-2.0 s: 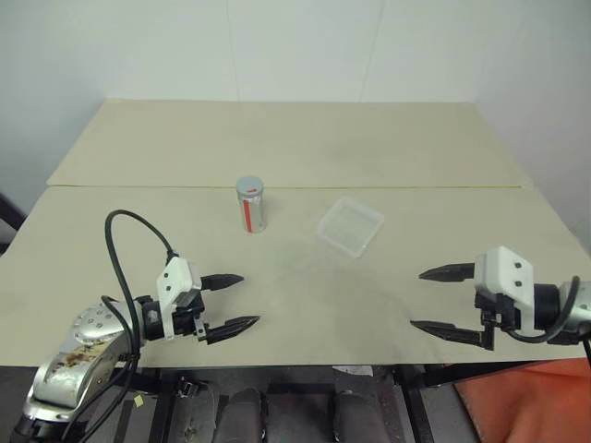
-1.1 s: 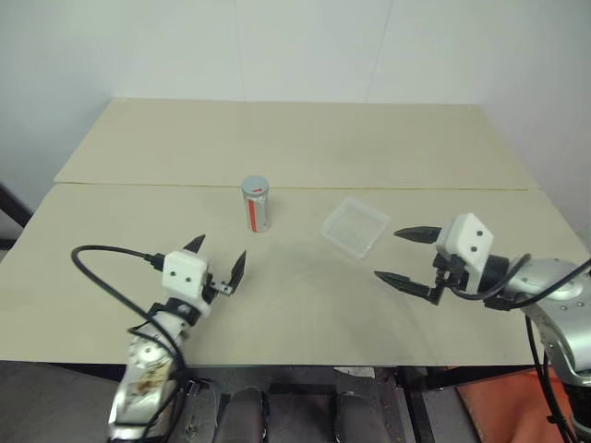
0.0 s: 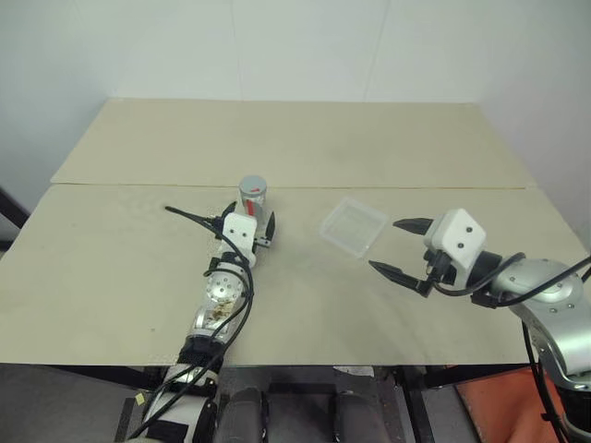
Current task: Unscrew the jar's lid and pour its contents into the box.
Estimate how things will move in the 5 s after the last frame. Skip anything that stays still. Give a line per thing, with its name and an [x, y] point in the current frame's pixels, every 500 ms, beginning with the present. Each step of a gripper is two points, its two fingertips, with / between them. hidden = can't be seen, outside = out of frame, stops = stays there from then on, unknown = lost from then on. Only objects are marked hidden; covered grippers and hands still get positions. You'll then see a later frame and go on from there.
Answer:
silver jar with red stripe: [254, 207] [254, 207] [259, 204] [263, 202] [302, 231] [308, 230] [308, 226] [308, 227] [308, 228] [312, 233] [318, 239]
gray lid with red mark: [253, 186] [253, 186] [257, 182] [261, 179] [304, 210] [310, 209] [311, 205] [311, 206] [311, 207] [315, 213] [319, 219]
left gripper: [236, 201]/[273, 211] [240, 199]/[275, 207] [246, 198]/[276, 203] [252, 197]/[276, 199] [292, 224]/[312, 240] [298, 222]/[317, 239] [299, 218]/[319, 235] [299, 219]/[319, 236] [299, 220]/[319, 237] [304, 225]/[325, 242] [310, 230]/[333, 247]
right gripper: [392, 223]/[368, 261] [394, 220]/[369, 258] [389, 215]/[363, 252] [383, 211]/[356, 246] [325, 200]/[292, 228] [323, 189]/[287, 212] [323, 190]/[288, 213] [320, 191]/[290, 212] [318, 193]/[291, 212] [315, 198]/[300, 223] [307, 201]/[311, 237]

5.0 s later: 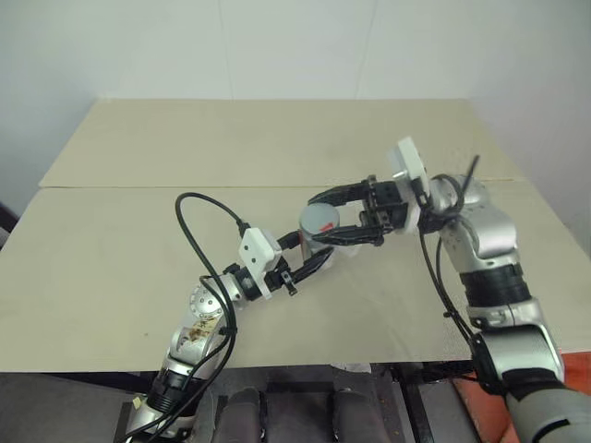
silver jar with red stripe: [318, 239] [309, 239] [313, 237] [308, 232] [305, 230] [305, 229] [305, 229] [307, 232] [312, 238] stops
gray lid with red mark: [319, 219] [309, 219] [314, 216] [311, 211] [307, 211] [307, 210] [308, 209] [310, 212] [313, 219] stops
left gripper: [310, 230]/[333, 247] [303, 229]/[324, 246] [306, 228]/[326, 246] [300, 224]/[321, 239] [295, 223]/[316, 240] [295, 222]/[315, 240] [295, 222]/[316, 239] [297, 224]/[318, 242] [304, 229]/[324, 246] stops
right gripper: [307, 201]/[311, 237] [296, 203]/[306, 236] [311, 199]/[317, 246] [322, 178]/[300, 220] [313, 190]/[283, 223] [311, 192]/[281, 222] [311, 193]/[283, 218] [311, 197]/[289, 221] [304, 205]/[299, 234] [298, 207]/[302, 240] [306, 195]/[300, 233]

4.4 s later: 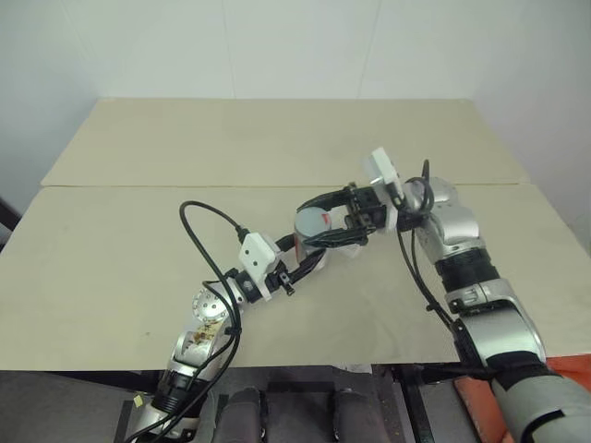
right gripper: [296, 209]/[303, 242] [304, 197]/[301, 235] [312, 185]/[298, 228] [316, 183]/[295, 225] [319, 188]/[294, 225] [332, 193]/[309, 231] [346, 199]/[323, 237] [316, 186]/[293, 227] [311, 183]/[288, 220] [329, 187]/[306, 224] [343, 193]/[319, 231]

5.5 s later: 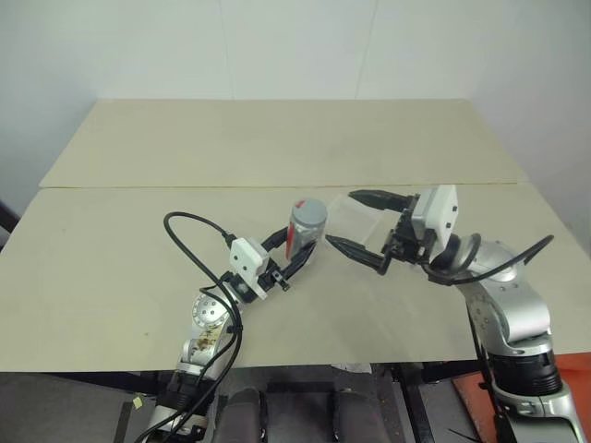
right gripper: [348, 194]/[325, 235] [319, 178]/[293, 216] [309, 175]/[282, 211] [323, 181]/[297, 216] [333, 188]/[308, 224] [335, 196]/[312, 233] [319, 184]/[295, 221] [317, 186]/[294, 221] [314, 188]/[292, 221] [312, 190]/[292, 219] [315, 189]/[297, 212]

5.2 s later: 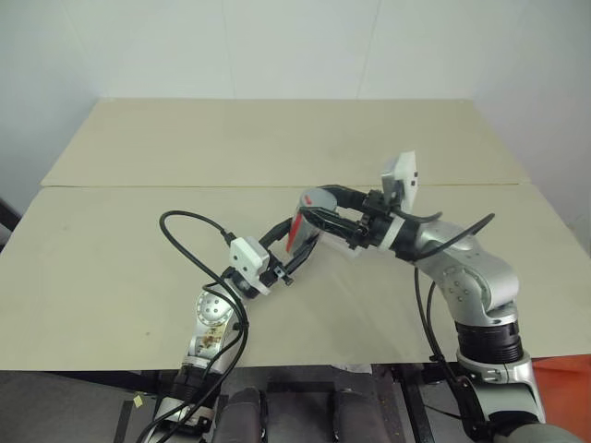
silver jar with red stripe: [308, 225] [306, 225] [307, 226] [309, 229] [310, 230] [310, 230] [311, 230] [311, 231] [309, 231] [311, 231] [317, 249]
gray lid with red mark: [318, 202] [308, 206] [311, 206] [313, 209] [315, 211] [314, 209] [314, 210] [315, 210] [317, 209] [313, 211] [317, 220]
left gripper: [297, 216]/[319, 234] [295, 219]/[316, 237] [296, 219]/[318, 237] [297, 221]/[318, 240] [298, 223]/[319, 241] [298, 222]/[319, 241] [299, 223]/[320, 241] [299, 223]/[320, 241] [298, 222]/[319, 240] [301, 224]/[321, 243] [308, 240]/[327, 261]
right gripper: [317, 187]/[299, 209] [305, 189]/[289, 221] [308, 190]/[292, 218] [307, 189]/[289, 220] [309, 188]/[289, 220] [310, 190]/[293, 218] [309, 191]/[294, 219] [310, 192]/[294, 218] [312, 193]/[296, 214] [307, 191]/[293, 223] [307, 200]/[301, 233]

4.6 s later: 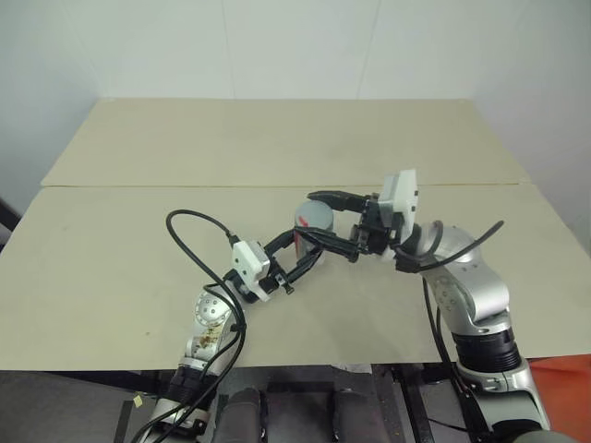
silver jar with red stripe: [312, 235] [318, 253] [321, 263] [314, 254] [305, 243] [305, 227] [307, 185] [331, 184] [343, 184] [327, 173] [278, 183]
gray lid with red mark: [314, 216] [318, 221] [328, 213] [364, 222] [404, 269] [408, 282] stops
left gripper: [303, 228]/[323, 246] [309, 244]/[328, 264] [312, 252]/[329, 275] [304, 244]/[323, 265] [295, 234]/[314, 252] [298, 222]/[311, 231] [308, 189]/[306, 176] [332, 188]/[335, 173] [344, 188]/[353, 179] [323, 175]/[335, 169] [268, 178]/[290, 185]
right gripper: [307, 196]/[294, 228] [307, 201]/[302, 234] [316, 193]/[314, 226] [358, 204]/[347, 228] [407, 255]/[382, 268] [416, 257]/[385, 274] [422, 234]/[390, 254] [435, 229]/[399, 246] [445, 230]/[406, 247] [442, 230]/[403, 246] [426, 226]/[389, 242]

